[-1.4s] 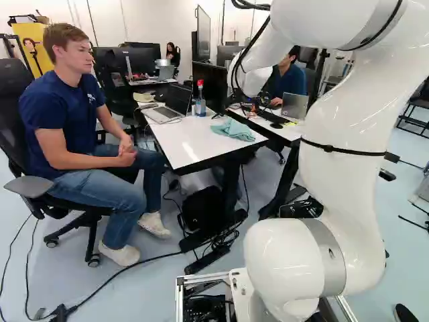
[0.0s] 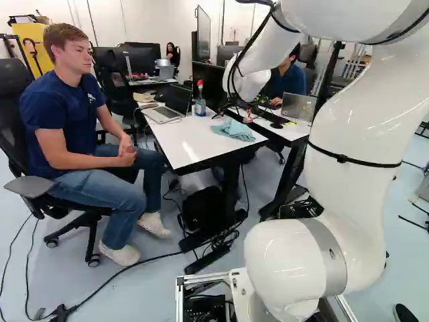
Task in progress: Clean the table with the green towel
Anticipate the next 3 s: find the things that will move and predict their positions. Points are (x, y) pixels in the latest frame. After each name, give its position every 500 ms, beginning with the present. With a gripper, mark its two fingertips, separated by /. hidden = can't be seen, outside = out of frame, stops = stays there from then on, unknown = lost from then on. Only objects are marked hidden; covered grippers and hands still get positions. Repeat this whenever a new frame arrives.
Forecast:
robot's right gripper: (221, 113)/(246, 113) (221, 116)/(245, 116) (220, 123)/(246, 122) (220, 132)/(247, 131) (221, 139)/(248, 138) (221, 145)/(250, 143) (221, 147)/(250, 145)

